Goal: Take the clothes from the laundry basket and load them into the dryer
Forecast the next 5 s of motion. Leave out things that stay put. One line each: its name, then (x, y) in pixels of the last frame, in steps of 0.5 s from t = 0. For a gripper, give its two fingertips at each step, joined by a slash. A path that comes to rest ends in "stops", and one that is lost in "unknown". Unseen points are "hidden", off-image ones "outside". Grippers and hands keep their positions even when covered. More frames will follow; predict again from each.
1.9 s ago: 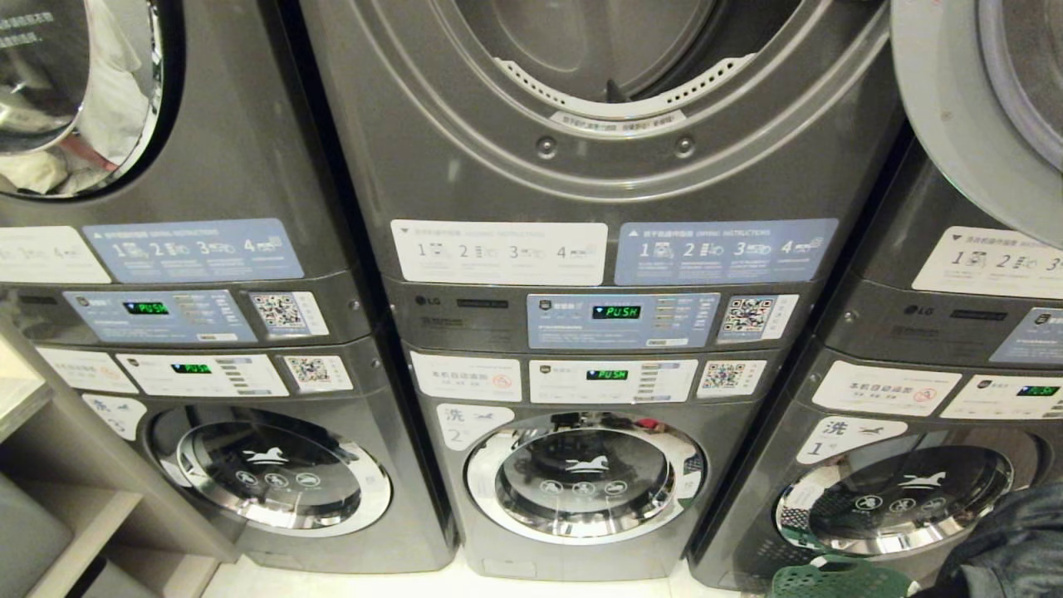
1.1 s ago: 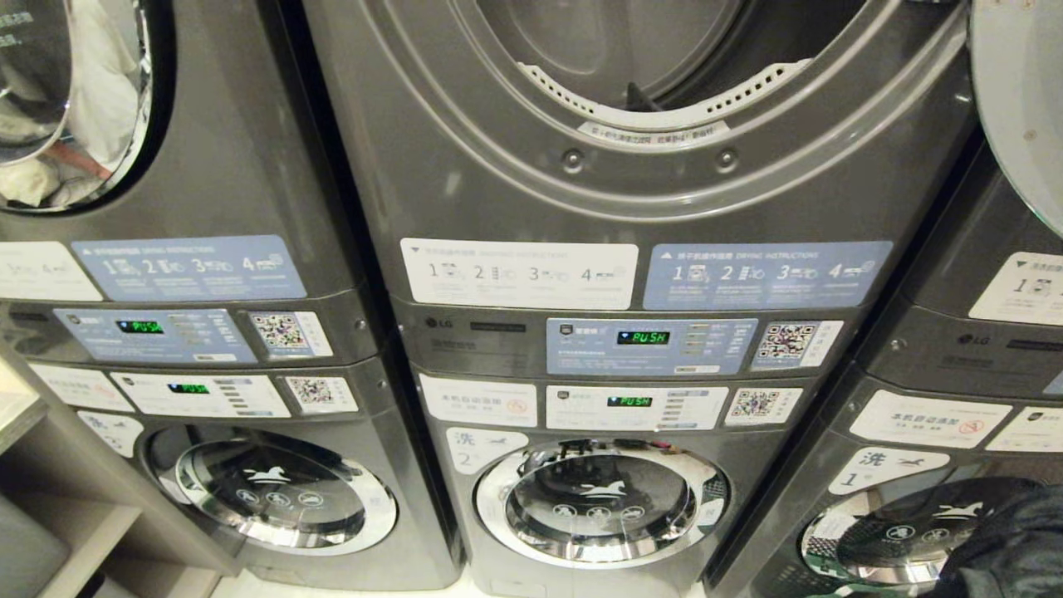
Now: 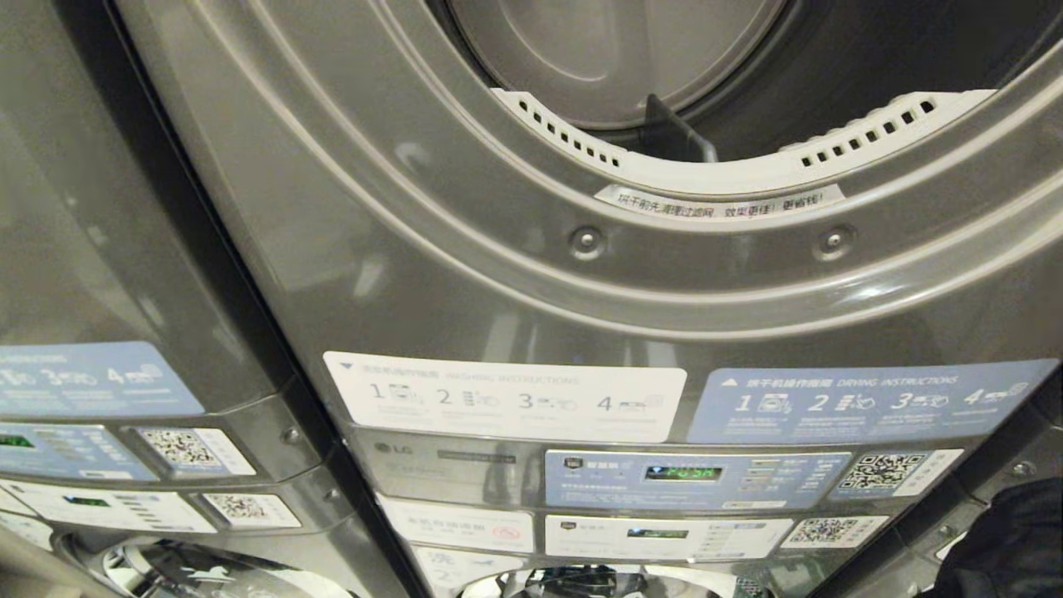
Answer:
black garment: (1013, 550) hidden (1028, 280) (947, 212) (859, 138) (763, 65) (711, 69) (684, 125) (679, 138) stops

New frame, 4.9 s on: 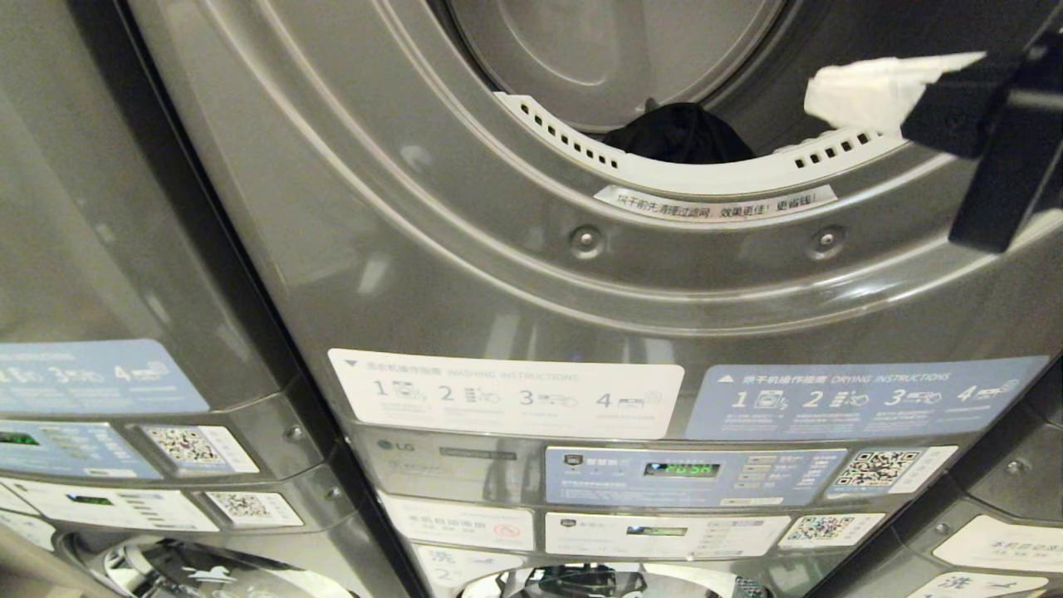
black garment: (679, 138) (679, 138) (679, 138) (679, 138) (679, 138) (679, 138) (679, 138) (675, 134) (658, 116) (647, 106) (622, 103)
round glass dryer door: hidden hidden hidden hidden hidden hidden hidden hidden (1050, 83) (1044, 87) (1026, 95)
right gripper: (806, 105)/(817, 73) (881, 383)/(889, 365) (1036, 542)/(1045, 523) outside outside outside outside outside outside outside outside

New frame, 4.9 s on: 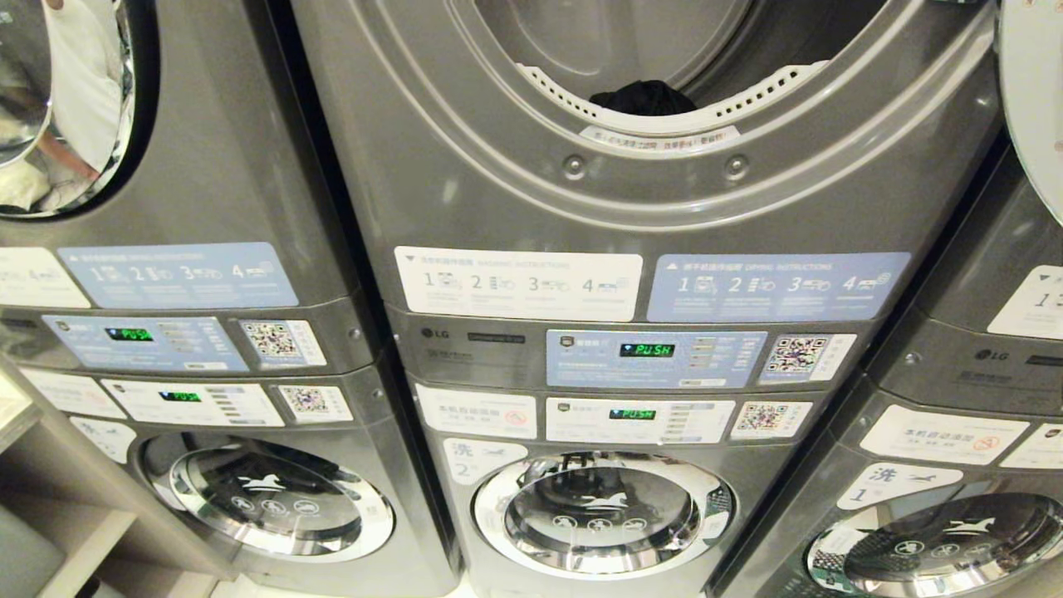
black garment: (643, 103) (563, 104) (484, 105) (404, 106) (377, 106) (391, 99) (412, 90) (411, 88) (410, 86) (416, 105) (422, 123)
round glass dryer door: (1038, 91) (991, 105) (945, 118) (897, 120) (876, 120) (860, 99) (844, 75) (845, 75) (847, 75) (840, 75) (834, 75)

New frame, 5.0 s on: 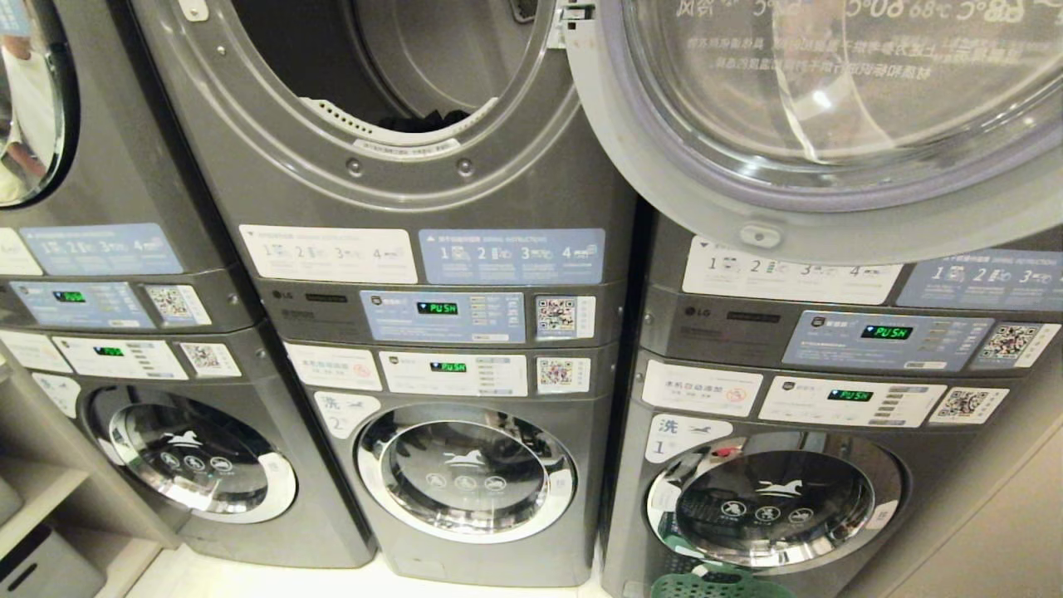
round glass dryer door: (834, 75) (832, 78) (830, 80) (830, 80) (830, 81) (828, 85) (825, 96) (821, 104) (822, 105) (822, 105) (808, 113)

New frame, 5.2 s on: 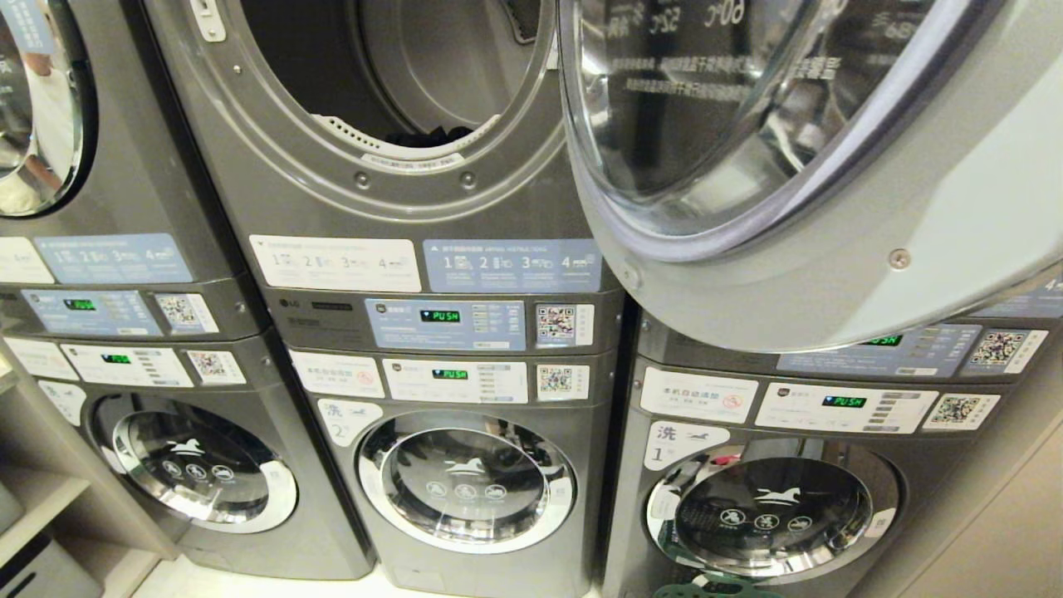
round glass dryer door: (802, 116) (696, 121) (452, 109) (280, 86) (297, 73) (307, 70) stops
right gripper: outside outside (494, 123)/(499, 106) (348, 114)/(353, 99) (511, 148)/(517, 133) (729, 291)/(736, 276) (862, 415)/(869, 402) outside outside outside outside

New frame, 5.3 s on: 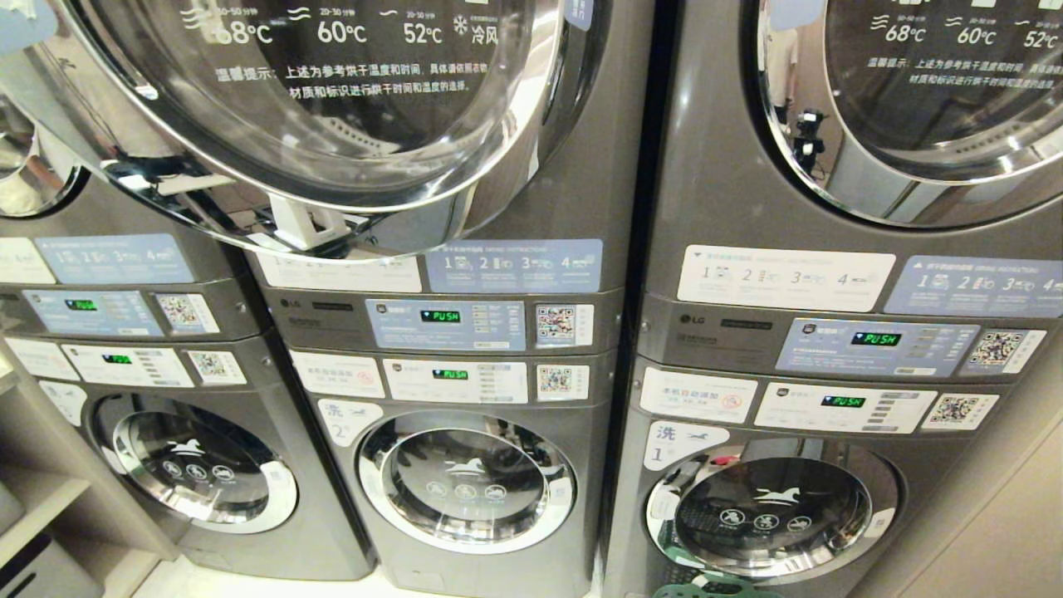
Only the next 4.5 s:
round glass dryer door: (307, 70) (303, 76) (266, 103) (253, 128) (241, 153) (241, 153) (241, 153) (241, 152) (241, 139) (245, 125)

